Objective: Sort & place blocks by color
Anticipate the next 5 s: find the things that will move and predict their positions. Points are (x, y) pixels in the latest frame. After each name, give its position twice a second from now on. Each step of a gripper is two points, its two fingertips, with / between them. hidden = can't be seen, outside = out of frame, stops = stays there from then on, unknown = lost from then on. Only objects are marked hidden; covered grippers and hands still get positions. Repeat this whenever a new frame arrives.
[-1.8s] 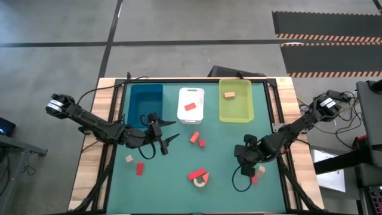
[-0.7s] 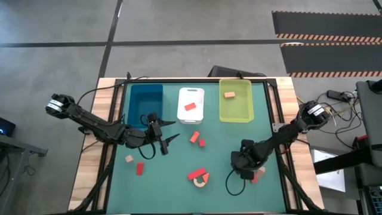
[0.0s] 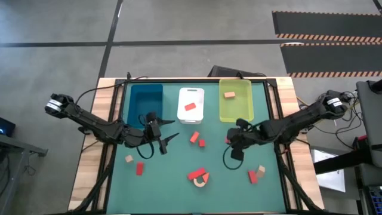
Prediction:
orange-red block: (229, 140) (220, 134) (213, 128) (210, 122) (205, 111) (198, 98) (192, 94) (189, 95) (191, 97) hidden hidden
robot's left gripper: (175, 121)/(179, 132) (173, 116)/(177, 127) (173, 116)/(177, 127) (173, 116)/(177, 127) (171, 114)/(176, 124) (165, 108)/(171, 117) (162, 106)/(169, 115) stops
robot's right gripper: (227, 143)/(228, 138) (215, 133)/(216, 129) (209, 131)/(210, 127) (207, 125)/(208, 121) (203, 111)/(205, 107) (195, 99)/(196, 95) (188, 94)/(189, 90) (188, 97)/(189, 94) (190, 99)/(190, 95) stops

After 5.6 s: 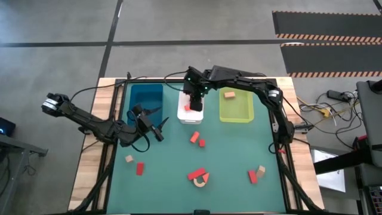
robot's left gripper: (162, 108)/(168, 116) (162, 109)/(169, 118) (162, 112)/(169, 121) (163, 115)/(169, 124) (166, 129)/(170, 138) (161, 145)/(165, 152) (141, 160)/(148, 165) (136, 164)/(144, 170) (138, 164)/(146, 169) (140, 165)/(147, 169) (142, 167)/(146, 169)
robot's right gripper: (191, 101)/(191, 97) (191, 113)/(191, 111) (192, 127)/(191, 125) (192, 132)/(192, 130) stops

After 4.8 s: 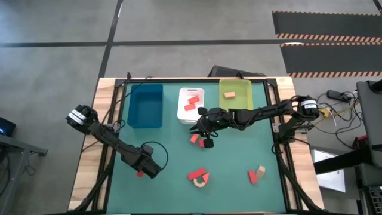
red rectangular block: (141, 171) (147, 165) (152, 155) (152, 124) (147, 105) (147, 104) (145, 105) (144, 105) (144, 105) hidden hidden
robot's left gripper: (141, 166)/(146, 169) (144, 167)/(148, 169) (154, 149)/(158, 151) (156, 115)/(159, 118) (149, 96)/(153, 98) (148, 98)/(152, 100) (145, 99)/(149, 102) (145, 98)/(149, 101) (147, 91)/(152, 95) (167, 104)/(170, 109) (172, 116)/(173, 121)
robot's right gripper: (190, 132)/(190, 130) (192, 133)/(192, 132) (197, 133)/(197, 131) (204, 128)/(204, 126) (209, 128)/(209, 126) (209, 128)/(209, 126) (209, 128)/(209, 126) (209, 128)/(209, 126) (209, 129)/(209, 127) (206, 133)/(206, 131) (206, 137)/(206, 136)

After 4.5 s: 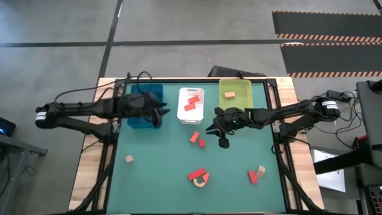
small red cube: (202, 143) (202, 143) (202, 143) (202, 143) (202, 143) (202, 143) hidden hidden hidden (195, 139) (193, 141)
robot's left gripper: (167, 104)/(170, 109) (172, 116)/(173, 121) (172, 117)/(173, 122) (171, 117)/(173, 123) (171, 117)/(173, 123) (171, 117)/(173, 122) (172, 117)/(173, 122) (172, 117)/(173, 122) (172, 117)/(173, 122) (172, 117)/(173, 123) (175, 126)/(175, 133)
robot's right gripper: (206, 133)/(206, 131) (206, 137)/(206, 136) (205, 138)/(205, 136) (211, 143)/(211, 141) (211, 145)/(211, 142) (205, 149)/(206, 140) (203, 147)/(204, 136) (202, 147)/(202, 137) (201, 146)/(201, 140) (201, 145)/(201, 139) (194, 150)/(193, 145)

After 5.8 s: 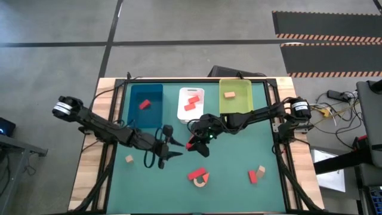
small red cube: (189, 146) (187, 146) (186, 146) (186, 148) (186, 147) (176, 136) (167, 128) hidden hidden hidden hidden
robot's left gripper: (184, 147)/(183, 153) (186, 144)/(184, 154) (188, 144)/(187, 154) (188, 147)/(187, 151) (188, 147)/(187, 150) (184, 144)/(183, 147) (162, 120)/(163, 122) (149, 97)/(151, 99) (150, 94)/(151, 96) stops
robot's right gripper: (188, 149)/(188, 144) (187, 149)/(187, 144) (186, 149)/(186, 144) (186, 150)/(186, 144) (189, 147)/(188, 138) (205, 143)/(205, 134) (209, 135)/(209, 126) stops

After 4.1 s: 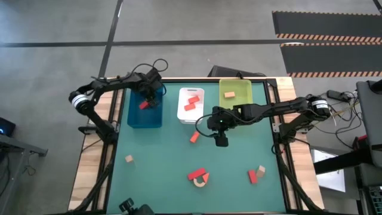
robot's left gripper: (150, 95)/(151, 97) (150, 94)/(152, 97) (149, 93)/(151, 96) (156, 117)/(159, 119) (143, 158)/(147, 160) (130, 159)/(136, 161) (125, 157)/(133, 158) (126, 159)/(135, 161) (125, 159)/(133, 163) (127, 157)/(134, 161) (132, 161)/(136, 163)
robot's right gripper: (209, 135)/(209, 127) (209, 135)/(209, 127) (209, 135)/(209, 127) (206, 135)/(205, 126) (205, 134)/(202, 125) (203, 131)/(201, 122) (204, 129)/(202, 120) (204, 129)/(202, 121) (204, 129)/(202, 121) (204, 129)/(202, 120) (208, 138)/(207, 130)

